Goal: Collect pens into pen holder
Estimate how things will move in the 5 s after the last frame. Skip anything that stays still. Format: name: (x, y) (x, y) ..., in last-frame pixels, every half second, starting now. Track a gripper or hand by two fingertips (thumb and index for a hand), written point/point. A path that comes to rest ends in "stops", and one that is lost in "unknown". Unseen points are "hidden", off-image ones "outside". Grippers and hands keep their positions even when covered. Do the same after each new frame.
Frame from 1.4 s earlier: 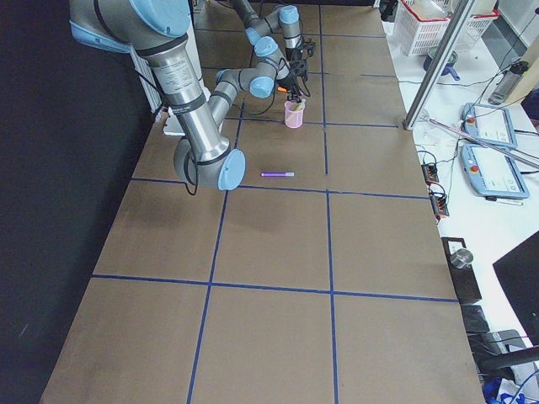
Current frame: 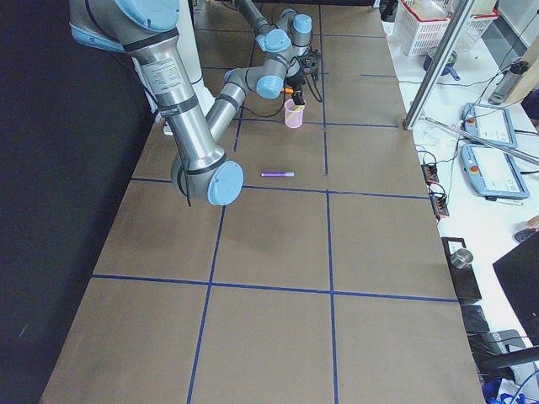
human hand: (533, 227)/(526, 224) (531, 228)/(523, 227) (530, 229)/(520, 229) (528, 231)/(517, 232) (528, 231)/(517, 233) (529, 231)/(518, 234) (529, 231)/(518, 234) stops
robot's left gripper: (297, 81)/(293, 90) (296, 81)/(292, 91) (294, 86)/(291, 95) (294, 89)/(291, 96) (294, 91)/(293, 93) (294, 91)/(294, 92) (299, 85)/(298, 87) (309, 78)/(308, 79) (312, 81)/(310, 82) (305, 89)/(303, 90) (306, 91)/(304, 92)
robot's right gripper: (304, 85)/(303, 104) (302, 88)/(301, 107) (302, 89)/(301, 109) (302, 90)/(301, 109) (302, 90)/(301, 110) (302, 91)/(301, 110) (303, 90)/(301, 110) (307, 95)/(305, 115) (312, 100)/(310, 120) (313, 104)/(311, 125) (312, 106)/(310, 127)

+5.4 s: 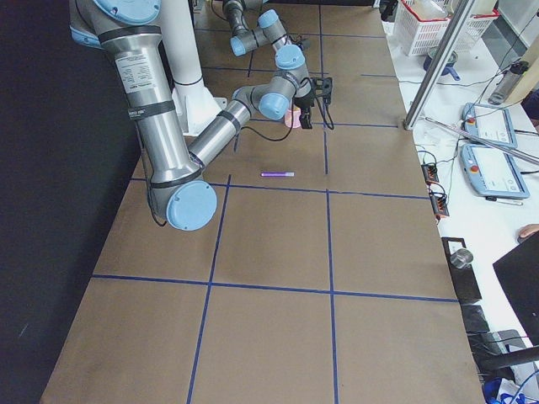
purple pen: (277, 174) (277, 174) (277, 174) (277, 174) (277, 174) (277, 174) (278, 173) (279, 171) (283, 161) (296, 123) (300, 99)
robot's left gripper: (308, 89)/(304, 94) (312, 84)/(307, 89) (320, 71)/(316, 78) (313, 54)/(309, 63) (306, 43)/(303, 53) (305, 41)/(302, 52) stops
robot's right gripper: (312, 107)/(310, 128) (310, 125)/(308, 145) (306, 153)/(305, 173) (297, 161)/(295, 180) (286, 162)/(284, 179) (282, 166)/(280, 180) (281, 170)/(280, 179) (280, 173)/(279, 177) (284, 164)/(283, 167) (297, 127)/(297, 130) (303, 99)/(302, 102)

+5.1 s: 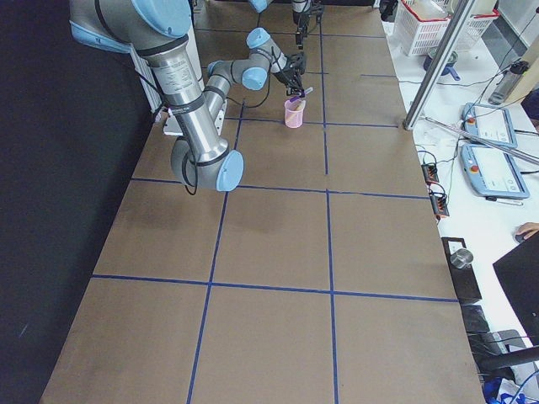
purple pen: (301, 95) (298, 96) (297, 104) (296, 110) stops
robot's left gripper: (304, 39)/(300, 50) (304, 39)/(300, 50) (304, 39)/(300, 50) (306, 36)/(301, 47) (315, 23)/(308, 34) (318, 9)/(312, 18) outside/(307, 1) outside outside stops
robot's right gripper: (303, 96)/(303, 100) (301, 93)/(300, 96) (299, 94)/(299, 100) (299, 90)/(297, 105) (310, 114)/(310, 131) (319, 155)/(322, 176) (314, 215)/(321, 240) (307, 255)/(313, 284) (304, 257)/(310, 286) (301, 257)/(307, 287) (297, 250)/(303, 279)

